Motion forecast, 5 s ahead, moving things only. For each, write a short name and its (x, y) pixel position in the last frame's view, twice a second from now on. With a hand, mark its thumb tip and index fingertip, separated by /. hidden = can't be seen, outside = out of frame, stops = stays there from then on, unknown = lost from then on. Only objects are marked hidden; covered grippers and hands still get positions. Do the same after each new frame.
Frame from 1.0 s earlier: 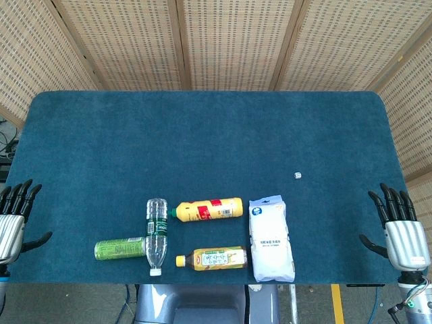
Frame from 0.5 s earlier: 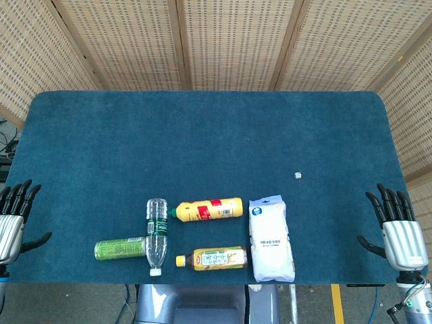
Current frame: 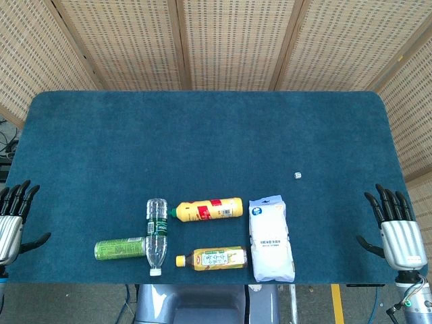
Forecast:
right robot hand: (357, 237)/(365, 193) (356, 237)/(363, 194) (349, 228)/(353, 185) (336, 199)/(335, 161) (321, 178)/(318, 148) (315, 173)/(312, 149) (306, 176)/(303, 156) (299, 180)/(295, 162) (299, 180)/(295, 164) (302, 180)/(298, 164) (301, 180)/(299, 166)

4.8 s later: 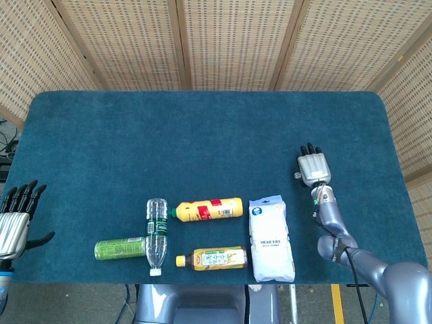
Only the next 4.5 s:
small white die: (298, 176) (298, 176) (298, 176) (298, 176) (298, 177) (300, 176) (302, 170) (307, 161) (311, 159) (251, 176)
right robot hand: (302, 180)/(299, 165) (300, 180)/(298, 167) (299, 179)/(297, 170) (299, 179)/(297, 171) (300, 180)/(298, 172) (301, 179)/(299, 171) (303, 173)/(301, 165) (308, 165)/(306, 156) (313, 163)/(311, 153) (316, 169)/(313, 147)

